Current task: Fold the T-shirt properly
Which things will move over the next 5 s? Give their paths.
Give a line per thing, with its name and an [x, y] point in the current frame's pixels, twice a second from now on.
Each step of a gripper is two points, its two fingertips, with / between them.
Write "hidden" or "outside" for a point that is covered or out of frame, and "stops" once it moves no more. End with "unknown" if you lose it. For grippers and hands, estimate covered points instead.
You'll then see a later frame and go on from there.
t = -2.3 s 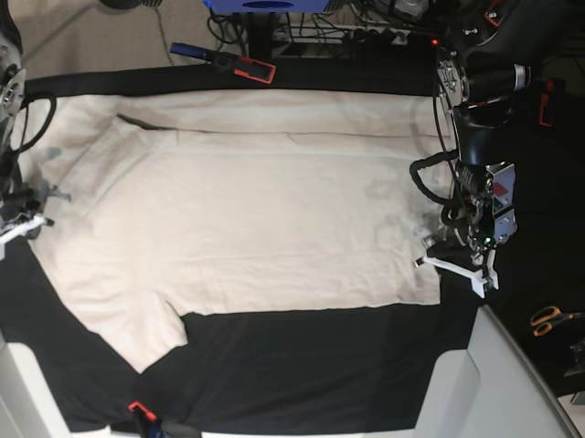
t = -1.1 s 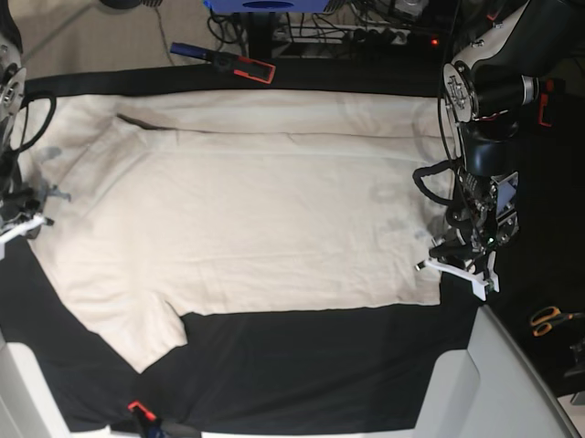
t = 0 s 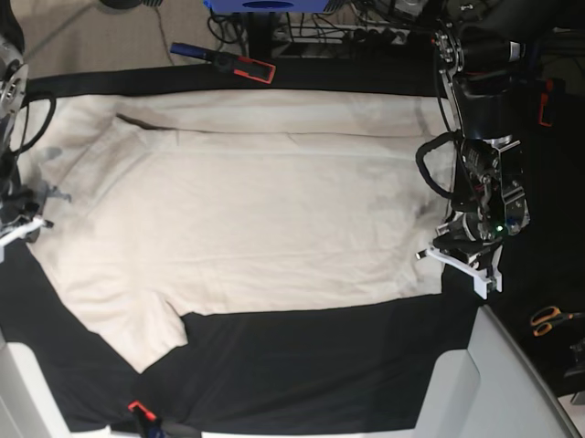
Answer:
robot's left gripper: [445, 256]/[445, 257] [446, 244]/[445, 244] [453, 234]/[452, 234] [458, 215]/[457, 215] [508, 213]/[486, 223] [473, 232]/[448, 246] [450, 240]/[430, 252] [461, 238]/[441, 249] [455, 241]/[436, 253] [450, 246]/[429, 257] [432, 249]/[430, 250]
robot's right gripper: [32, 244]/[30, 243] [36, 244]/[34, 243] [30, 244]/[28, 243] [22, 225]/[20, 225] [21, 226]/[20, 225] [35, 235]/[7, 227] [34, 239]/[6, 231] [34, 239]/[5, 231] [35, 244]/[6, 236] stops

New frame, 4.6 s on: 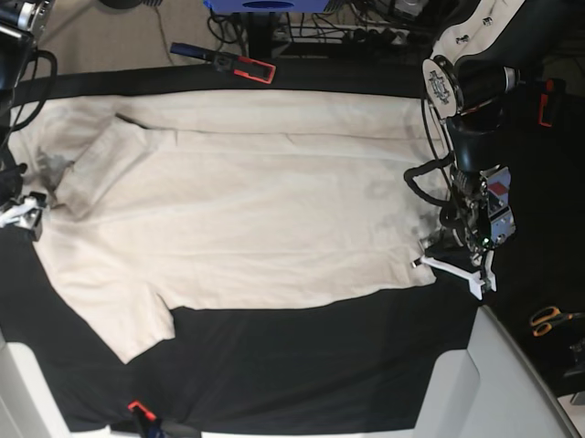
robot's left gripper: [447, 247]/[426, 257] [432, 249]/[431, 249] [433, 248]/[432, 248] [442, 225]/[442, 225] [452, 219]/[451, 220] [492, 237]/[457, 250] [469, 225]/[450, 239] [450, 233]/[428, 243] [431, 238]/[410, 248] [419, 238]/[418, 238] [438, 244]/[437, 245]
robot's right gripper: [34, 244]/[5, 236] [33, 248]/[5, 240] [32, 265]/[3, 256] [33, 265]/[4, 256] [37, 266]/[8, 257] stops

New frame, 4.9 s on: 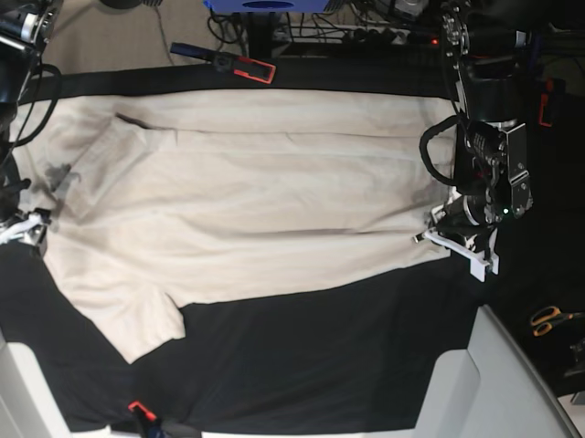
cream T-shirt: [226, 197] [227, 196] [227, 196] [227, 196] [227, 196] [227, 194] [226, 190] [227, 181] stops
robot's left gripper: [435, 238]/[433, 238] [441, 245]/[439, 246] [440, 244]/[439, 244] [441, 244]/[439, 244] [441, 244]/[439, 244] [441, 246]/[440, 246] [445, 244]/[443, 245] [452, 225]/[450, 226] [437, 224]/[435, 224] stops
robot's right gripper: [38, 261]/[9, 252] [34, 297]/[5, 280] [46, 273]/[20, 253] [67, 264]/[39, 249] [66, 260]/[59, 257] [51, 264]/[49, 263] [49, 256]/[46, 256] [52, 226]/[49, 226] [65, 210]/[54, 208] [61, 256]/[32, 249] [62, 247]/[36, 240]

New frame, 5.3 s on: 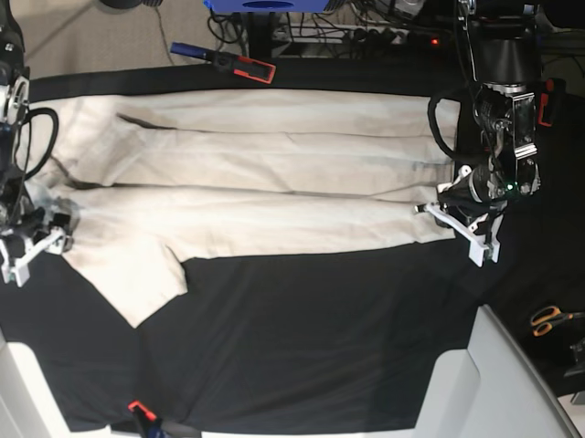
robot's left gripper: [440, 221]/[438, 222] [440, 221]/[438, 221] [439, 221]/[438, 222] [439, 221]/[438, 222] [439, 221]/[438, 221] [439, 221]/[438, 221] [439, 211]/[437, 211] [448, 216]/[436, 218] [492, 244]/[481, 250] [477, 240]/[459, 259] [480, 234]/[462, 254]
robot's right gripper: [69, 250]/[42, 243] [65, 249]/[50, 245] [59, 247]/[57, 246] stops

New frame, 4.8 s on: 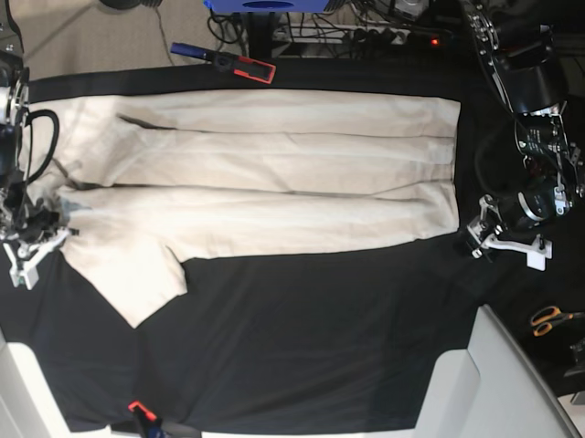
cream T-shirt: [227, 178] [227, 178] [227, 178] [227, 178] [227, 178] [227, 178] [227, 178] [227, 178] [228, 180] [229, 189] [230, 190]
robot's left gripper: [478, 233]/[461, 253] [471, 216]/[456, 237] [470, 236]/[456, 259] [466, 228]/[454, 251] [467, 229]/[454, 252] [455, 234]/[441, 256] [449, 238]/[445, 244] [451, 241]/[450, 242] [451, 249]/[450, 250] [445, 276]/[444, 277] [458, 281]/[457, 282]
robot's right gripper: [62, 245]/[61, 245] [62, 245]/[61, 245] [62, 245]/[61, 245] [62, 245]/[61, 244] [62, 245]/[61, 245] [62, 245]/[61, 244] [62, 245]/[61, 245] [62, 245]/[61, 245] [62, 246]/[61, 245] [60, 268]/[58, 268] [37, 284]/[35, 283]

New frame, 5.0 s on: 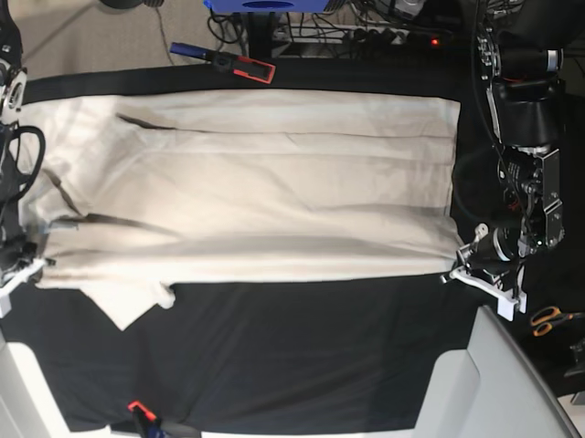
cream T-shirt: [230, 190] [230, 190] [231, 194] [231, 196] [232, 199] [231, 193] [229, 184] [227, 177] [226, 165] [225, 162] [224, 161]
robot's left gripper: [458, 281]/[457, 282] [459, 285]/[458, 285] [470, 287]/[469, 288] [466, 287]/[465, 287] [471, 295]/[469, 295] [471, 286]/[469, 286] [467, 277]/[466, 277] [465, 250]/[464, 250] [455, 227]/[454, 227] [453, 202]/[452, 202] [449, 198]/[447, 198]
robot's right gripper: [37, 284]/[35, 283] [43, 293]/[42, 293] [41, 299]/[40, 299] [39, 301]/[38, 302] [38, 313]/[36, 313] [56, 303]/[55, 304] [56, 273]/[55, 273] [36, 265]/[35, 265] [40, 231]/[39, 232] [46, 216]/[45, 217] [56, 199]/[39, 208]

